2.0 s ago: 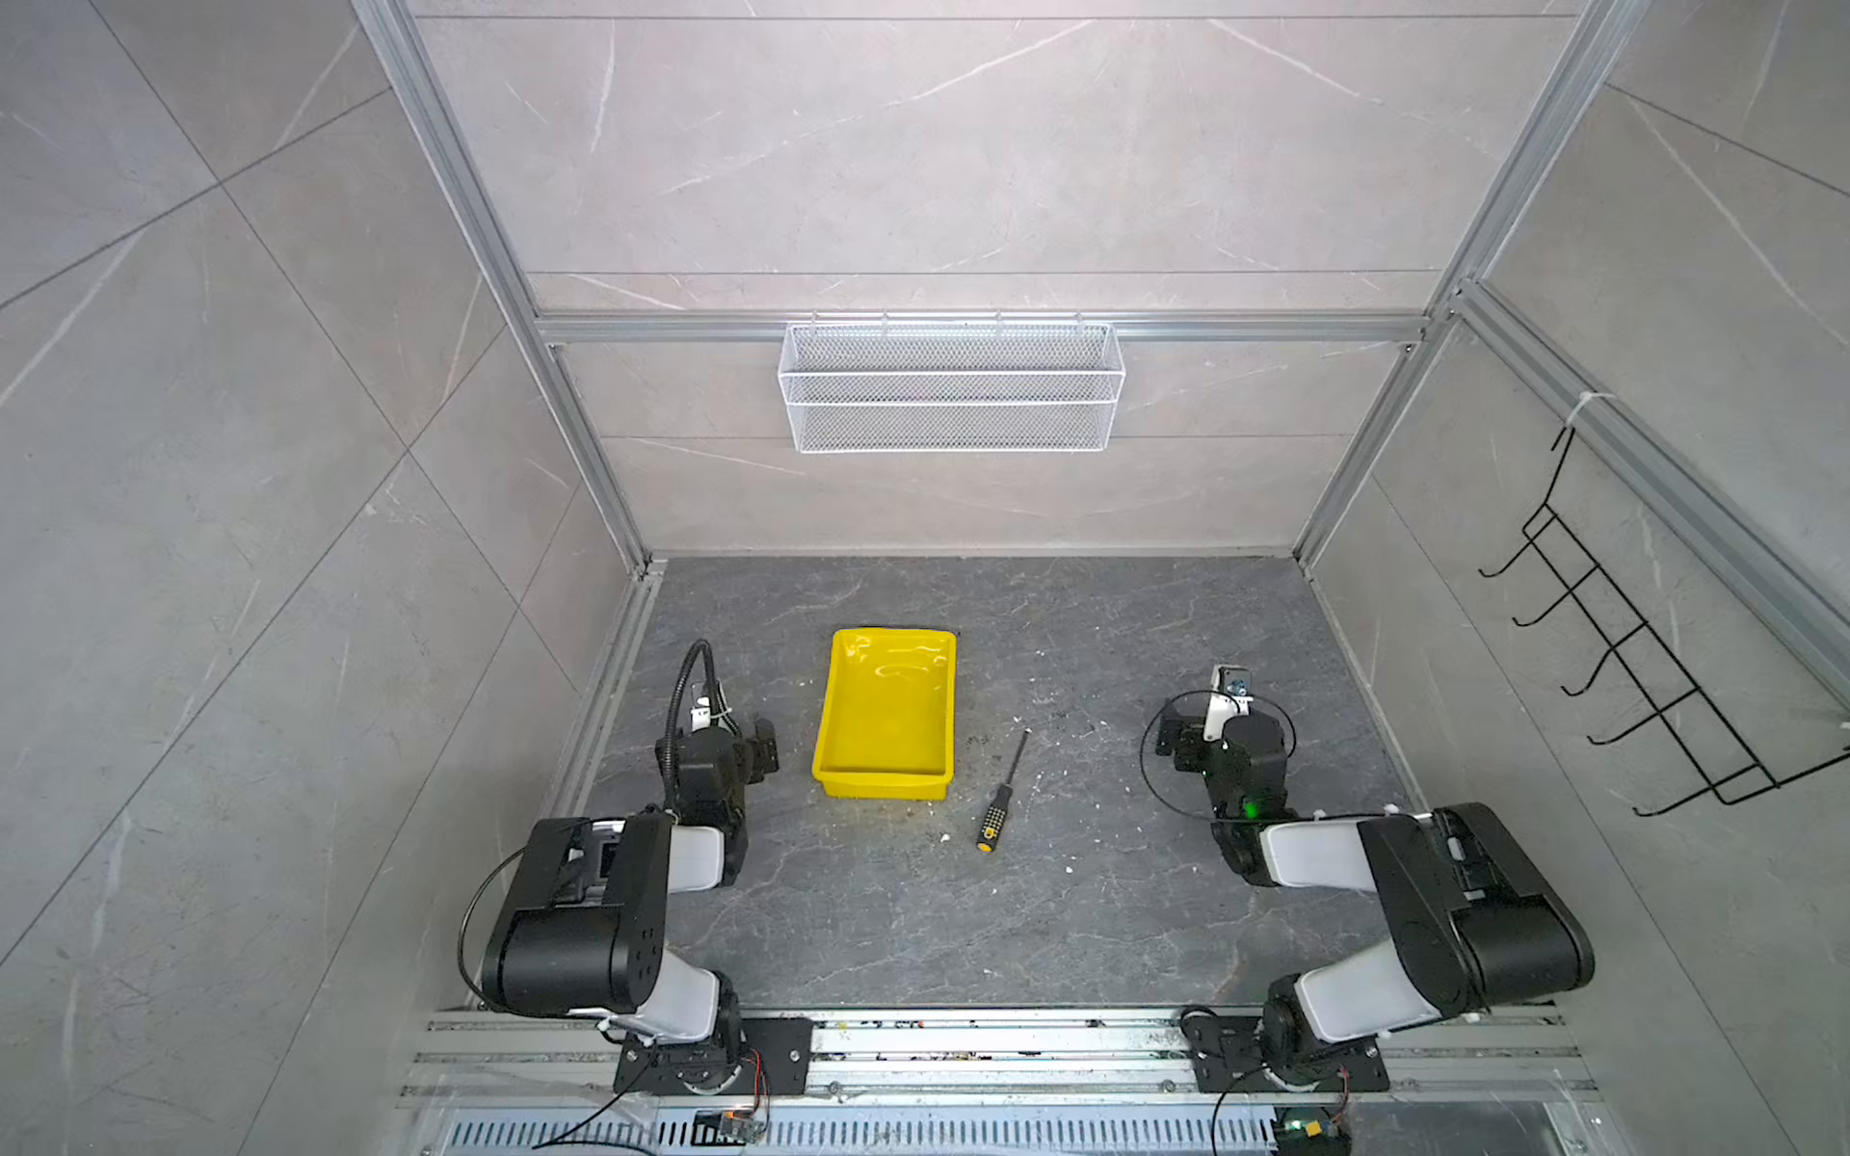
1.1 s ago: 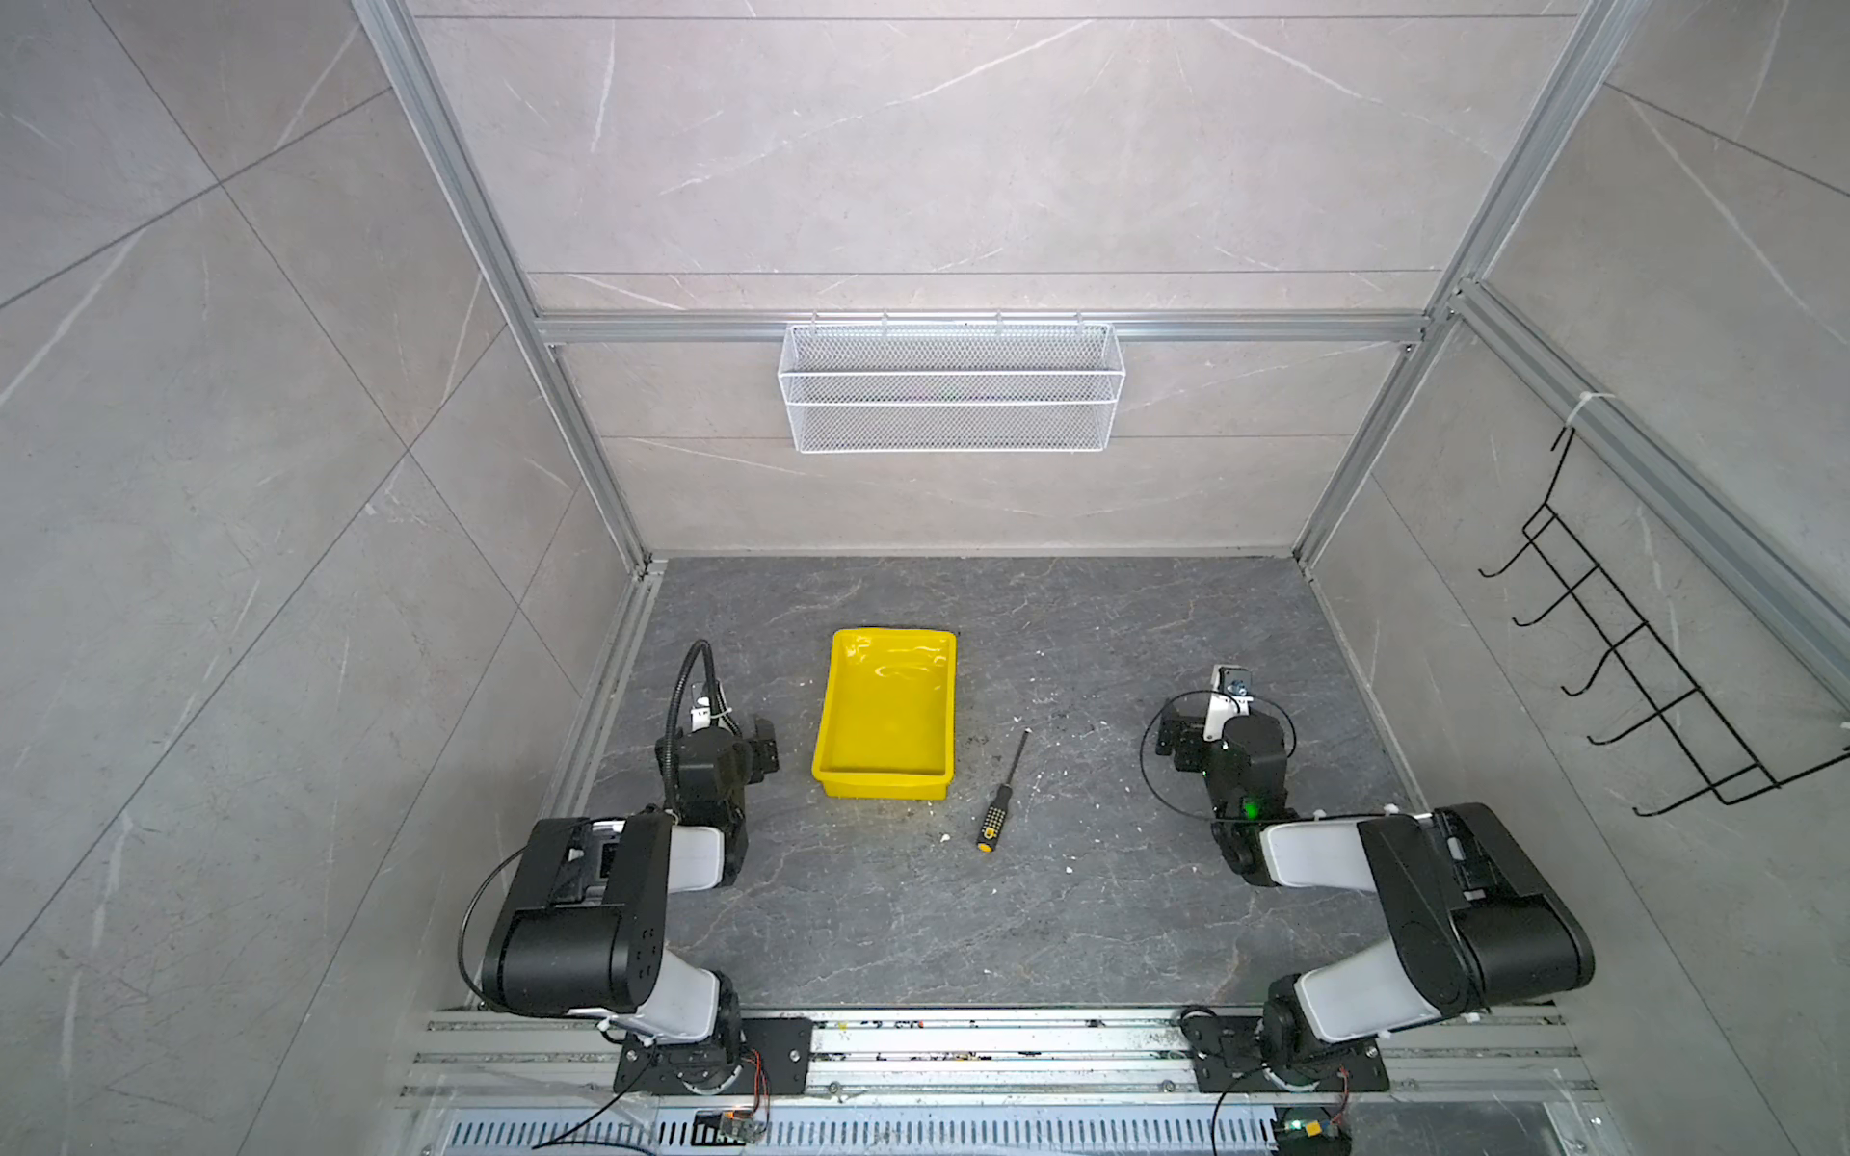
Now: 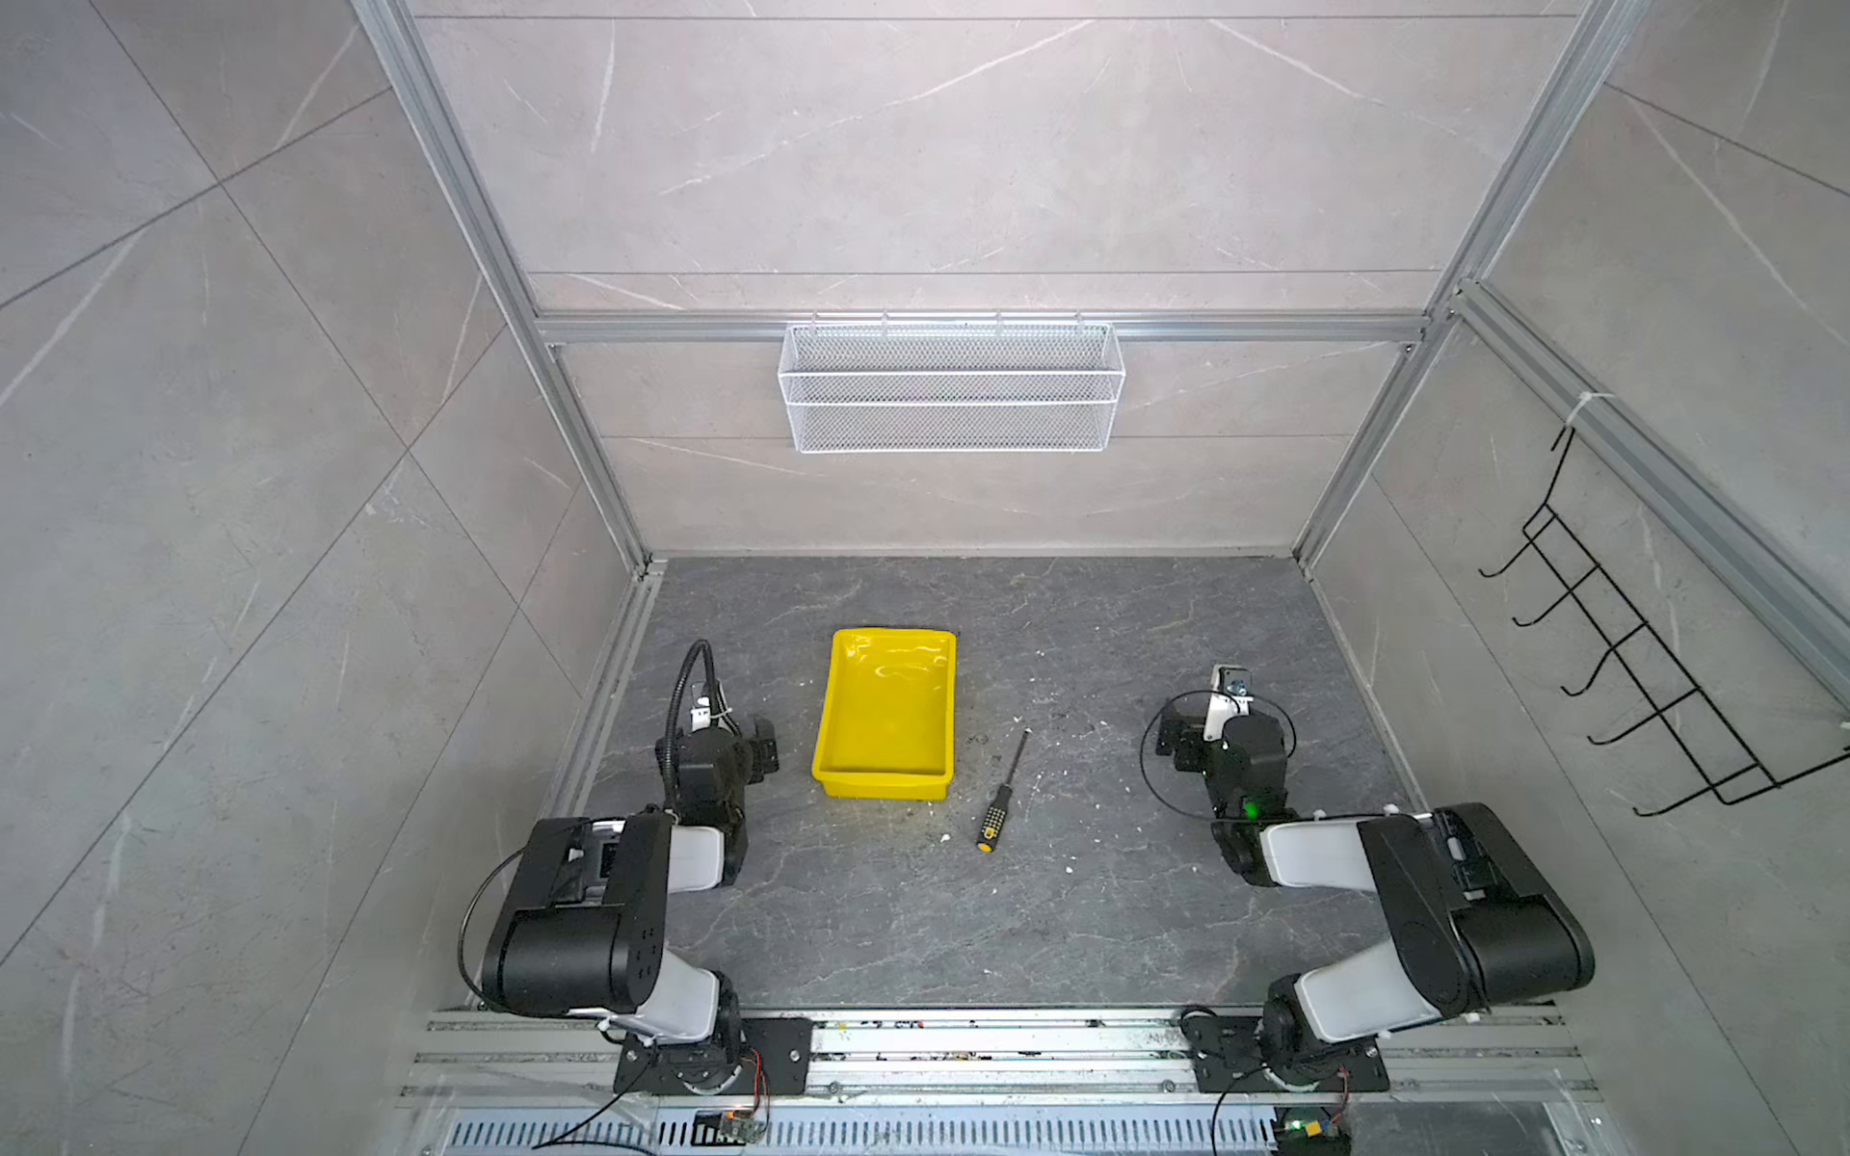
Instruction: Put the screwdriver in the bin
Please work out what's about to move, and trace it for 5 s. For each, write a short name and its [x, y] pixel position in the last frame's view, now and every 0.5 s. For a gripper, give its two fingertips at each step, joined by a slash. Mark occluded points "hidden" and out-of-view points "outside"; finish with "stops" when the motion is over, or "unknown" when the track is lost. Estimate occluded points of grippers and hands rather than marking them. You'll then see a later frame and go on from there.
left gripper: [674, 749]/[766, 743] [674, 749]/[766, 743] [675, 750]/[768, 744] [681, 752]/[776, 745] [675, 715]/[765, 695] [687, 791]/[772, 759] [691, 841]/[773, 804] [674, 851]/[757, 813] stops
right gripper: [1168, 734]/[1260, 740] [1167, 734]/[1260, 740] [1162, 738]/[1255, 743] [1150, 738]/[1244, 744] [1186, 703]/[1274, 731] [1205, 696]/[1285, 724] [1169, 701]/[1245, 734] [1057, 717]/[1130, 758] [1000, 751]/[1070, 795] [974, 786]/[1035, 826] [980, 803]/[1015, 824]

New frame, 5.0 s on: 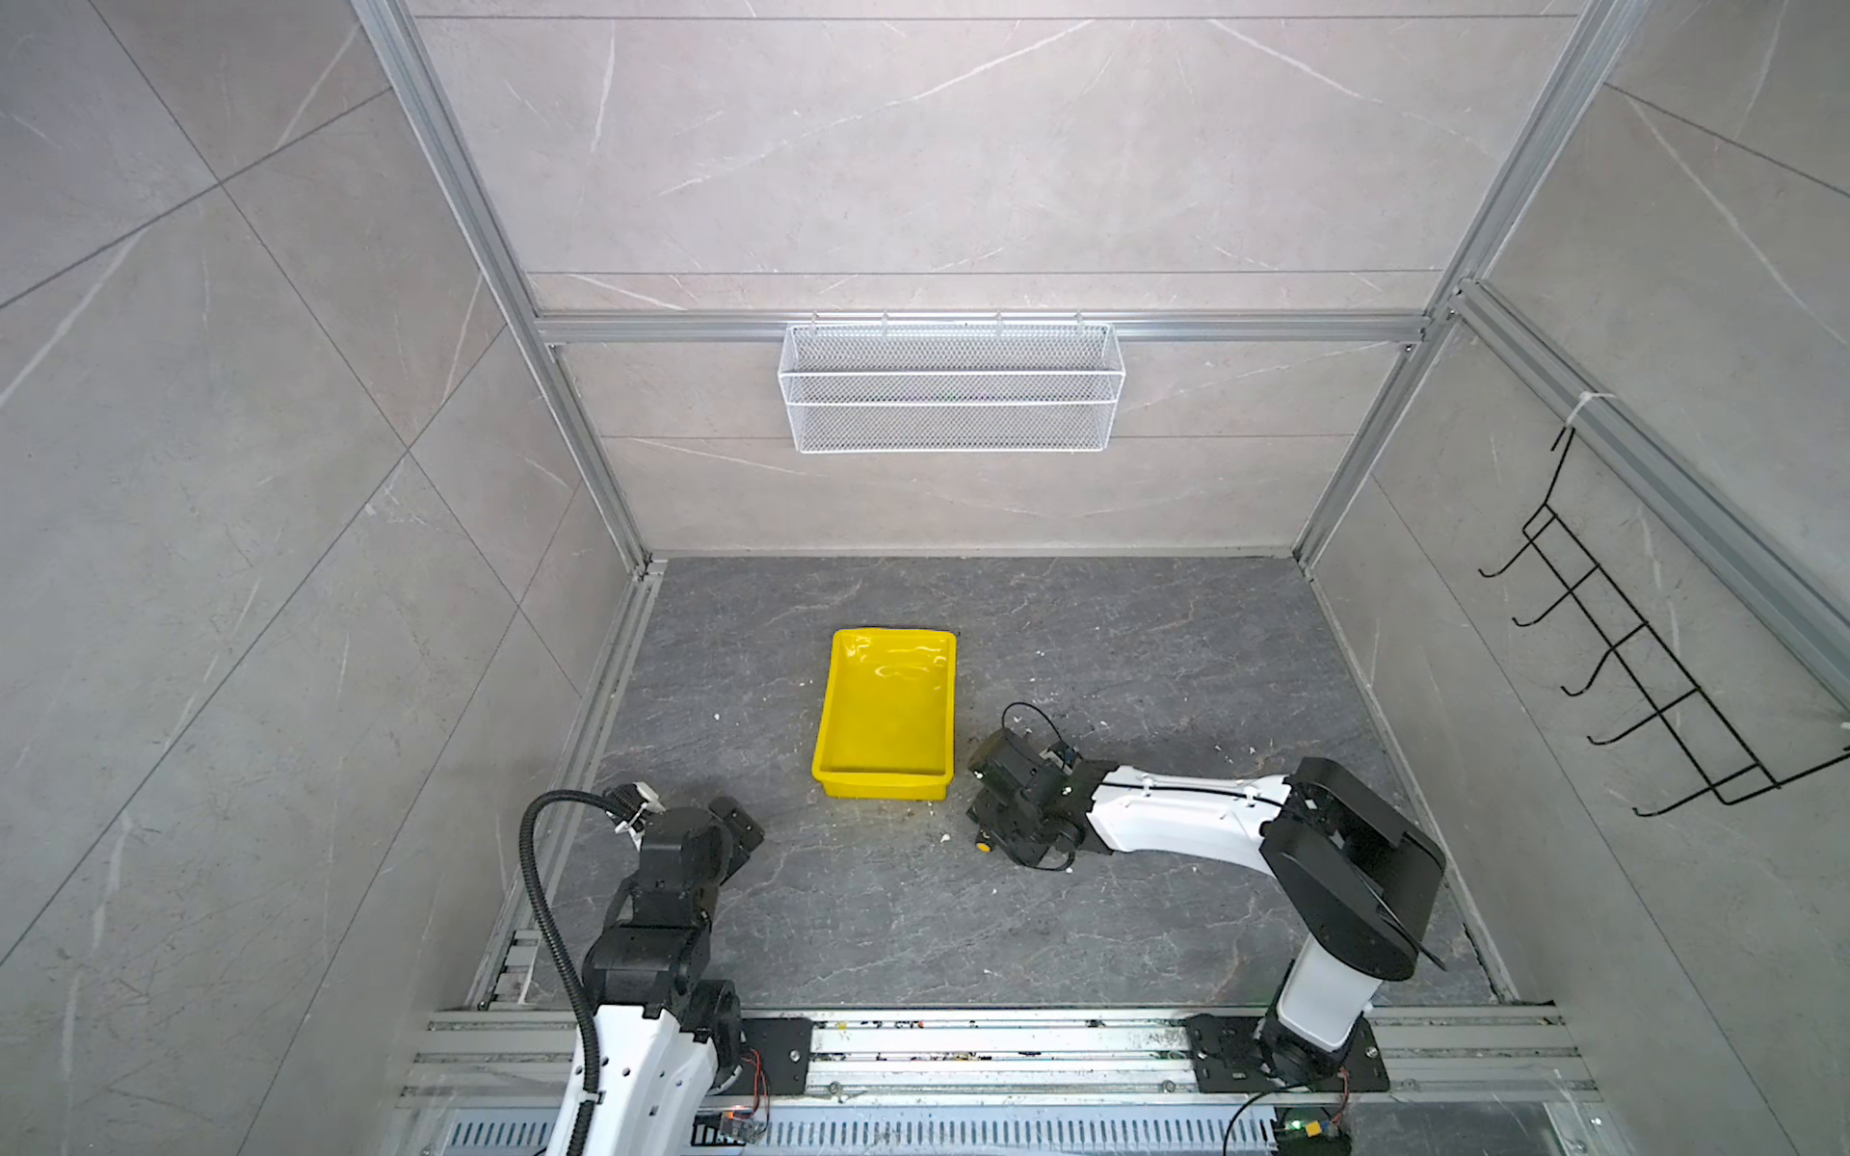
black and yellow screwdriver: [1000, 801] [981, 796] [999, 801] [1012, 760] [986, 696] [905, 688] [861, 694] [860, 699] [859, 702] [859, 702] [902, 737]
right gripper: [980, 803]/[1015, 824] [958, 803]/[983, 819] [980, 812]/[1003, 822] [994, 777]/[1017, 783] [971, 720]/[994, 725] [890, 711]/[914, 717] [858, 713]/[886, 717] [942, 687]/[1003, 698] [986, 668]/[1076, 682] [839, 663]/[929, 672] [835, 699]/[922, 711]

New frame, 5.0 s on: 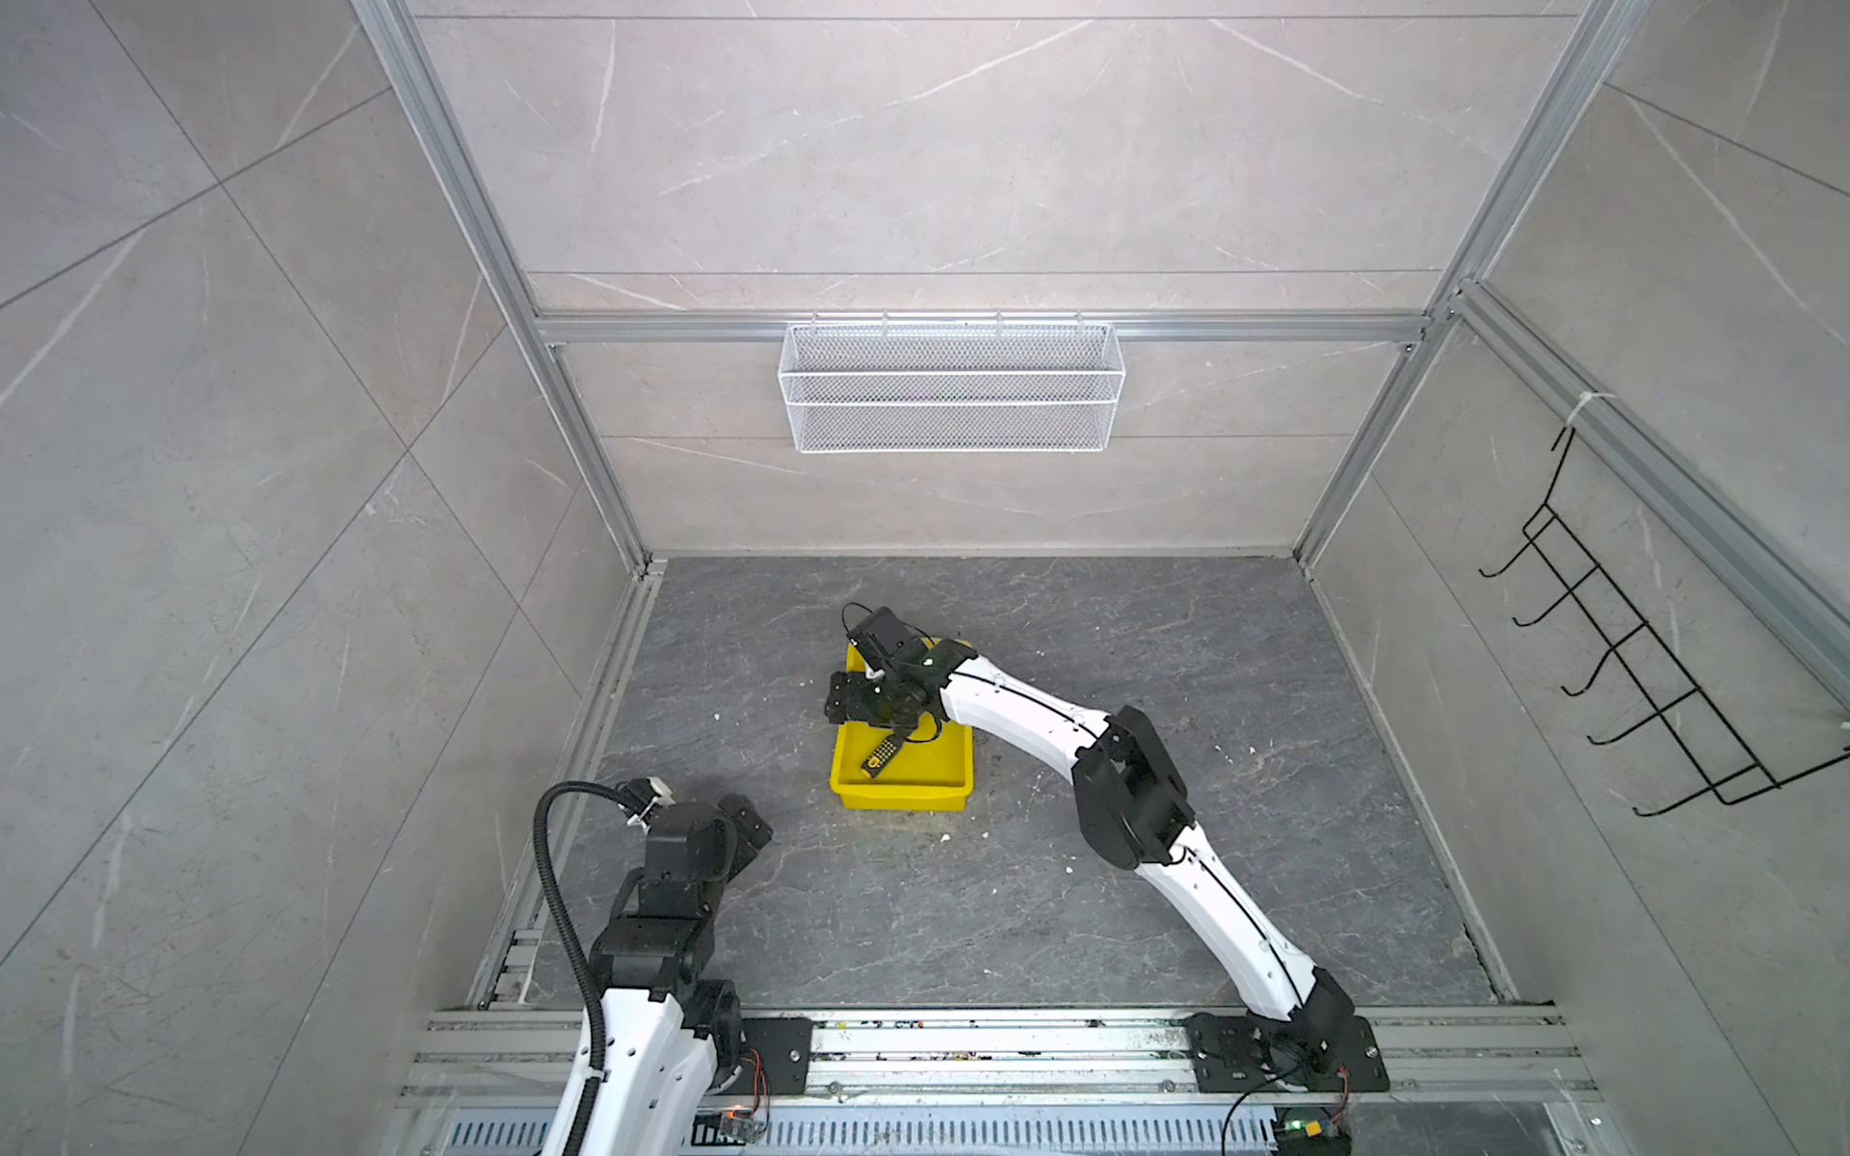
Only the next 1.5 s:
left gripper: [674, 855]/[757, 818] [671, 832]/[757, 801] [674, 769]/[766, 754] [668, 750]/[761, 741]
right gripper: [835, 699]/[922, 711] [922, 644]/[1020, 653] [1179, 746]/[1278, 751] [1168, 732]/[1264, 741]

